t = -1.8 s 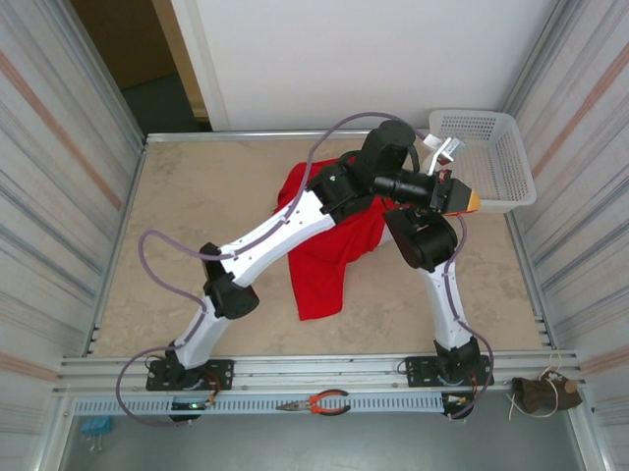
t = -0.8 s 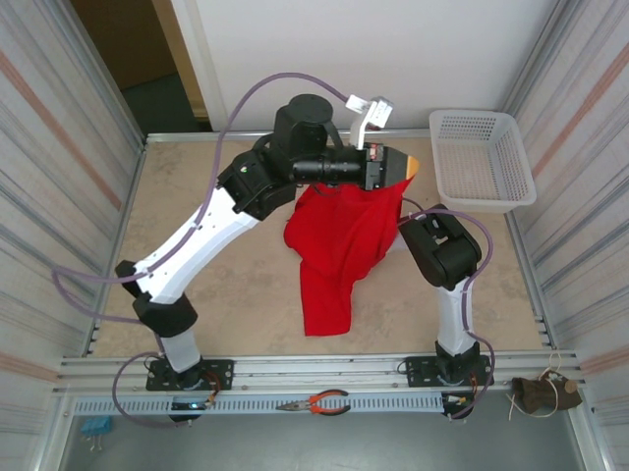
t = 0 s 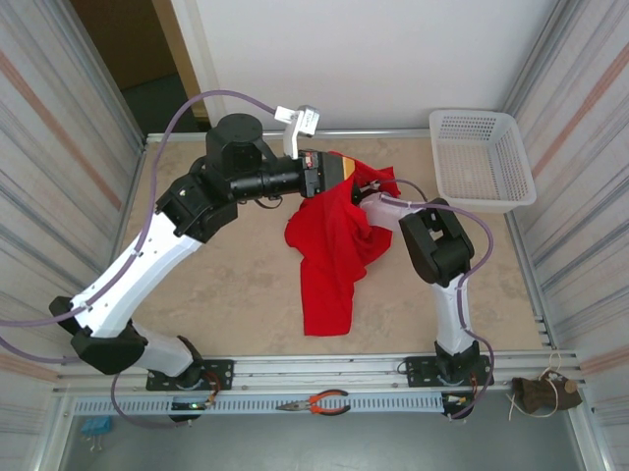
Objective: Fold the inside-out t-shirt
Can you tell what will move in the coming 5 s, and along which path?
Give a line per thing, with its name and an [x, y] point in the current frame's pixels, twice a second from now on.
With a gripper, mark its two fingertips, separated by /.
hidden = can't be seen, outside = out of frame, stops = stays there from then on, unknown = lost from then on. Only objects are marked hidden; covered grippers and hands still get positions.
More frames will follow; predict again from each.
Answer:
red t-shirt: [337, 229] [337, 226] [338, 232] [339, 238] [340, 243] [342, 243] [335, 239] [323, 237] [319, 241] [318, 232] [324, 239]
robot's left gripper: [353, 167]/[353, 167] [287, 161]/[287, 161] [256, 202]/[256, 202] [255, 200]/[255, 200] [280, 225]/[304, 225] [299, 237]/[327, 240] [309, 207]/[309, 207] [284, 223]/[285, 223] [290, 213]/[291, 213] [305, 191]/[306, 191] [305, 217]/[305, 217]
robot's right gripper: [339, 190]/[348, 212] [342, 195]/[352, 216] [341, 200]/[354, 218] [346, 208]/[361, 225] [347, 210]/[361, 226] [347, 210]/[361, 227] [349, 213]/[364, 230] [355, 219]/[370, 235] [341, 226]/[352, 234] [331, 207]/[345, 219] [376, 223]/[390, 239]

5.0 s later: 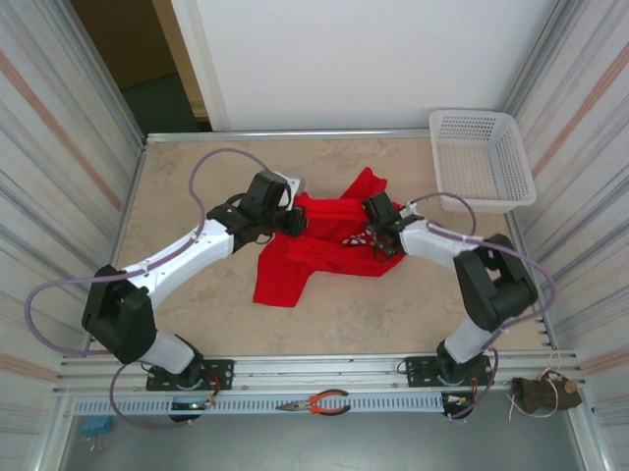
red t-shirt: [324, 239] [318, 240] [314, 239] [313, 233] [308, 223] [314, 228] [324, 233] [335, 235] [338, 235] [334, 234] [331, 225]
robot's left gripper: [305, 218]/[305, 218] [304, 218]/[305, 218] [309, 206]/[310, 206] [309, 204]/[310, 204] [319, 185]/[320, 185] [347, 207]/[348, 208] [365, 215]/[365, 215] [386, 226]/[387, 226] [391, 226]/[392, 226] [362, 209]/[363, 210] [332, 189]/[333, 189]
robot's right gripper: [377, 223]/[390, 239] [348, 233]/[353, 237] [322, 225]/[337, 234] [323, 211]/[328, 214] [314, 219]/[318, 222] [309, 187]/[319, 201] [310, 199]/[319, 213] [316, 196]/[318, 202] [321, 196]/[321, 196] [328, 197]/[330, 208] [333, 195]/[336, 210]

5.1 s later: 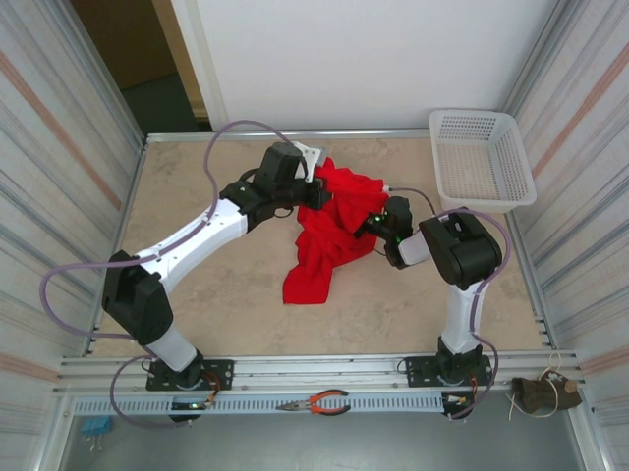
red t-shirt: [330, 223] [318, 214] [313, 213] [313, 196] [326, 170] [329, 171] [351, 170] [352, 173] [348, 177] [339, 175] [327, 171]
robot's left gripper: [332, 189]/[333, 190] [308, 179]/[308, 179] [286, 179]/[287, 178] [264, 179]/[278, 171] [253, 176]/[280, 164] [234, 180]/[263, 169] [230, 203]/[258, 188] [307, 165]/[331, 166] [331, 153]/[341, 154] [326, 125]/[326, 125] [299, 84]/[299, 84]
robot's right gripper: [332, 195]/[336, 210] [325, 202]/[325, 202] [330, 199]/[330, 199] [331, 180]/[331, 180] [355, 101]/[355, 101] [361, 85]/[361, 85] [365, 93]/[365, 93] [364, 98]/[364, 98] [356, 104]/[356, 104] [361, 106]/[368, 123] [359, 166]/[372, 181]

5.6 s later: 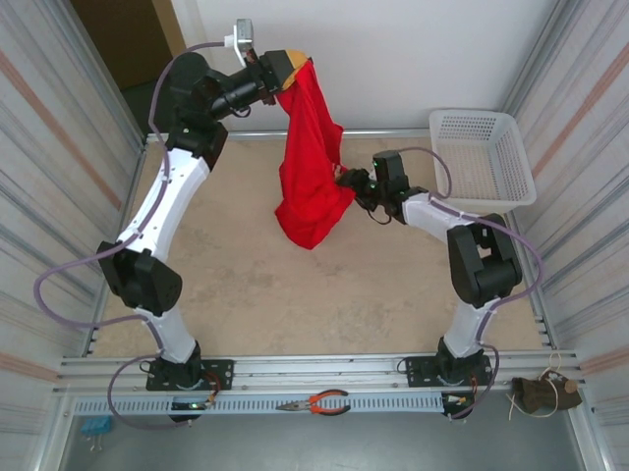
red t-shirt: [313, 167] [308, 170] [306, 168] [309, 171] [296, 170] [283, 169] [293, 130] [295, 149] [291, 198] [311, 218] [317, 221]
robot's left gripper: [302, 59]/[302, 59] [304, 63]/[304, 63] [305, 65]/[305, 65] [270, 68]/[270, 68] [271, 79]/[271, 79] [277, 83]/[277, 83] [272, 66]/[272, 66] [269, 22]/[269, 22] [281, 131]/[281, 131] [267, 151]/[283, 139] [313, 225]/[337, 225]
robot's right gripper: [341, 182]/[351, 191] [381, 139]/[399, 153] [334, 130]/[350, 138] [389, 67]/[389, 67] [374, 81]/[381, 84] [304, 160]/[321, 162] [318, 99]/[318, 99] [379, 40]/[379, 40] [313, 203]/[313, 203] [330, 168]/[330, 168] [337, 170]/[337, 170]

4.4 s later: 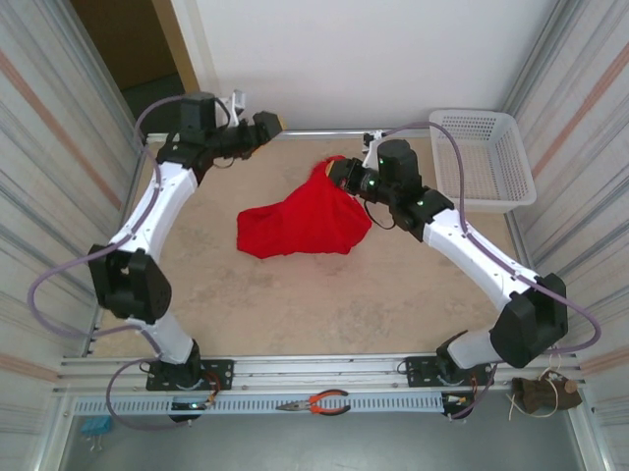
red t-shirt: [311, 218] [316, 221] [319, 220] [310, 217] [307, 221] [306, 224] [309, 224] [325, 228] [322, 231] [319, 232] [314, 229]
robot's left gripper: [269, 140]/[285, 128] [310, 225]/[334, 225] [329, 205]/[340, 205] [309, 199]/[309, 199] [310, 205]/[310, 205] [311, 208]/[311, 208] [304, 214]/[304, 214] [291, 214]/[309, 213] [304, 217]/[327, 213] [328, 217]/[328, 217] [311, 190]/[312, 190]
robot's right gripper: [329, 168]/[329, 168] [337, 169]/[337, 169] [343, 170]/[343, 170] [362, 162]/[377, 177] [348, 196]/[365, 203] [333, 186]/[343, 189] [358, 181]/[358, 181] [354, 180]/[354, 180] [348, 185]/[348, 185] [358, 190]/[358, 190] [359, 213]/[362, 215]

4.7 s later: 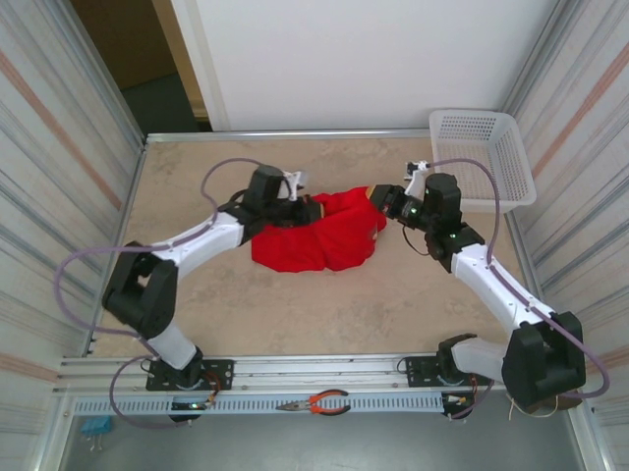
red t-shirt: [318, 232] [312, 228] [306, 224] [307, 222] [313, 222] [313, 229] [312, 228] [308, 226] [307, 224] [309, 222] [314, 220]
robot's left gripper: [323, 213]/[324, 212] [311, 188]/[311, 188] [315, 195]/[315, 195] [314, 195]/[314, 195] [291, 201]/[300, 200] [314, 189]/[329, 196] [334, 200]/[334, 200] [327, 169]/[327, 169] [324, 165]/[324, 165] [323, 166]/[323, 166] [310, 175]/[319, 173]
robot's right gripper: [368, 191]/[368, 191] [358, 216]/[370, 223] [337, 184]/[356, 187] [338, 199]/[338, 199] [356, 165]/[356, 165] [351, 173]/[351, 173] [350, 176]/[350, 176] [355, 180]/[363, 185] [342, 177]/[352, 175] [337, 183]/[337, 183] [362, 157]/[362, 157]

